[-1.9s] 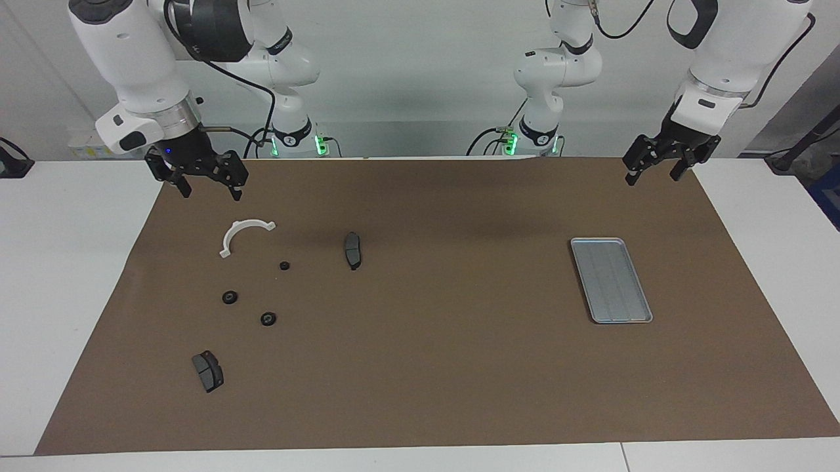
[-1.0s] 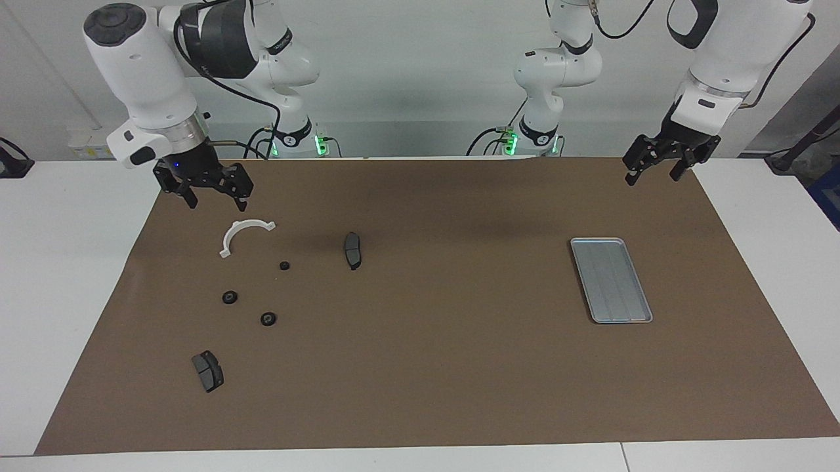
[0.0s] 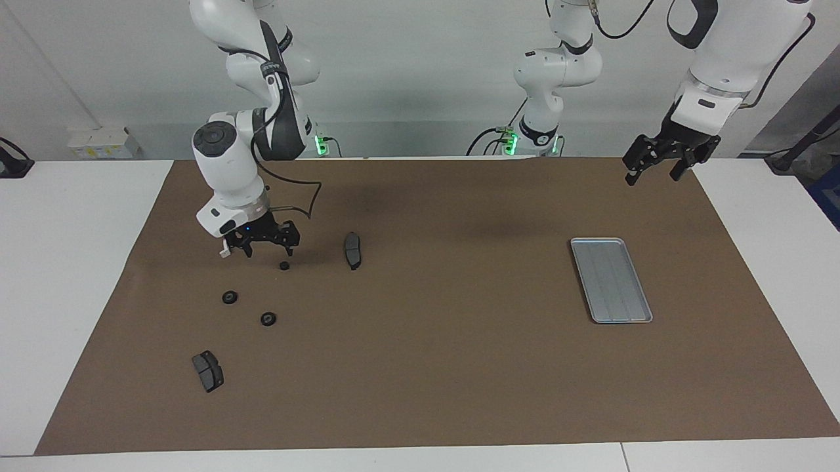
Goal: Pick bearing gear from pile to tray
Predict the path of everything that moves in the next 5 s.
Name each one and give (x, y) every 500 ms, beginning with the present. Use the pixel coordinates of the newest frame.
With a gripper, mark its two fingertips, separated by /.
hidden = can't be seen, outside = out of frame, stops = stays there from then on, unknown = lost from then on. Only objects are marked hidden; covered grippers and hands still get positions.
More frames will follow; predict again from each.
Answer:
small black bearing gear: (285, 266) (285, 266) (285, 266) (285, 266) (299, 264) (331, 259) (390, 253) (434, 255) (455, 264) stops
robot's left gripper: (633, 181)/(675, 177) (633, 181)/(675, 177) (633, 181)/(675, 177) (633, 181)/(675, 177) (633, 181)/(675, 177) (633, 181)/(675, 177) (633, 181)/(675, 177) (633, 181)/(675, 177) (633, 181)/(674, 176) (633, 180)/(674, 175) (606, 182)/(650, 181)
robot's right gripper: (251, 254)/(289, 254) (262, 267)/(292, 266) (270, 268)/(295, 268) (278, 269)/(291, 268) (279, 270)/(288, 270) (323, 262)/(332, 263) (385, 255)/(394, 256) (431, 258)/(440, 259) (453, 265)/(461, 266) (434, 267)/(467, 271) (365, 277)/(402, 282)

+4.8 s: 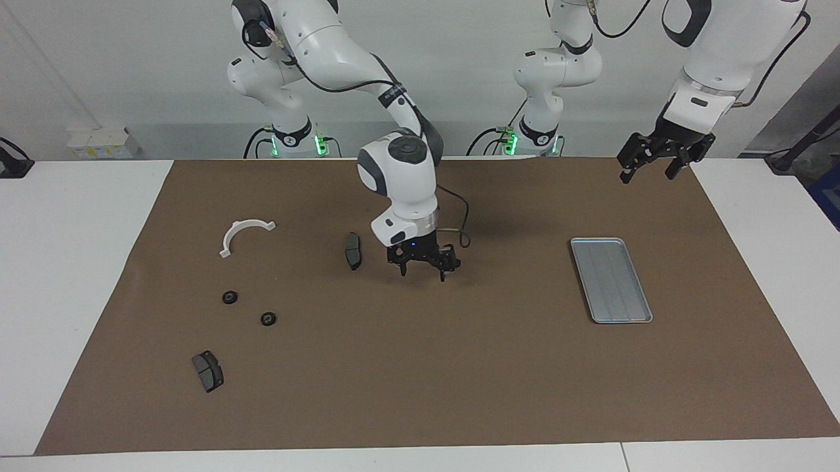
small black bearing gear: (455, 264) (455, 264) (455, 264) (455, 264) (455, 264) (455, 264) (455, 264) (458, 265) (522, 268) (614, 265) (615, 264)
black bearing gear: (230, 298) (230, 298) (230, 298) (230, 298) (230, 298) (232, 300) (232, 299) (275, 293) (333, 283) (402, 271) (432, 271)
robot's left gripper: (628, 179)/(670, 175) (560, 189)/(603, 190) (488, 218)/(526, 218) (452, 257)/(487, 258) (440, 264)/(474, 266) (442, 264)/(469, 265) (448, 266)/(462, 267) (452, 267)/(460, 268) (527, 274)/(537, 273) (615, 268)/(624, 268) (614, 263)/(625, 264)
robot's right gripper: (406, 274)/(442, 279) (322, 275)/(359, 279) (247, 281)/(286, 281) (212, 297)/(250, 296) (214, 304)/(250, 304) (226, 304)/(241, 304) (228, 304)/(240, 304) (268, 297)/(280, 297) (331, 286)/(342, 287) (401, 273)/(412, 274) (430, 276)/(440, 277)

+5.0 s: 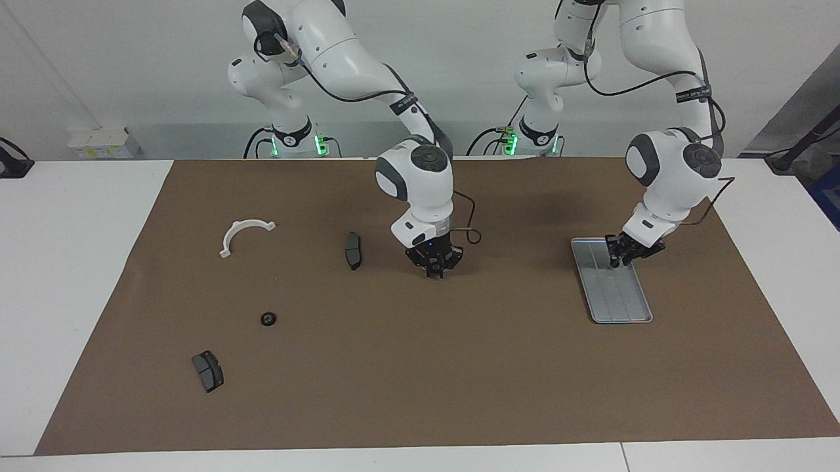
black bearing gear: (434, 271) (437, 267) (437, 267) (437, 267) (437, 267) (437, 267) (436, 266) (438, 267) (516, 286) (600, 286) (616, 275)
black bearing gear: (268, 319) (268, 319) (268, 319) (268, 319) (268, 319) (268, 319) (269, 320) (274, 303) (337, 284) (397, 265) (425, 264)
robot's left gripper: (614, 263)/(625, 263) (602, 265)/(627, 266) (521, 269)/(545, 268) (449, 273)/(472, 276) (428, 270)/(450, 273) (425, 268)/(443, 272) (427, 267)/(440, 270) (429, 267)/(442, 270) (510, 290)/(524, 289) (611, 288)/(626, 289) (612, 273)/(626, 275)
robot's right gripper: (431, 275)/(441, 276) (403, 277)/(438, 281) (325, 294)/(364, 299) (255, 310)/(295, 313) (253, 324)/(290, 325) (259, 323)/(286, 325) (263, 324)/(277, 325) (266, 305)/(280, 306) (332, 287)/(346, 288) (392, 264)/(406, 265) (421, 270)/(434, 271)

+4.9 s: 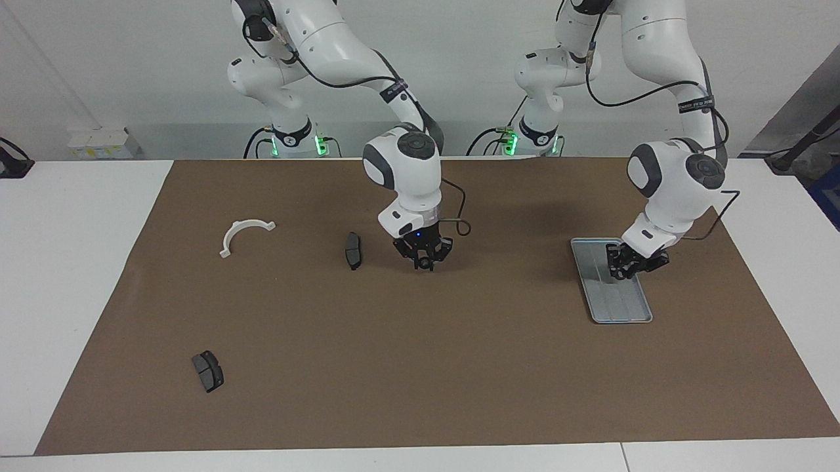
black bearing gear: (424, 264) (430, 265) (430, 265) (430, 265) (430, 265) (429, 264) (427, 264) (427, 264) (469, 279) (557, 294) (608, 289)
robot's left gripper: (614, 275)/(628, 276) (609, 273)/(633, 276) (566, 280)/(591, 280) (474, 272)/(498, 274) (424, 268)/(444, 271) (418, 267)/(435, 270) (417, 264)/(432, 267) (418, 264)/(430, 266) (455, 281)/(468, 282) (557, 299)/(571, 298) (610, 289)/(623, 289)
robot's right gripper: (418, 267)/(430, 269) (425, 269)/(439, 270) (389, 271)/(426, 276) (294, 247)/(335, 252) (213, 213)/(258, 215) (175, 199)/(222, 202) (188, 198)/(235, 200) stops

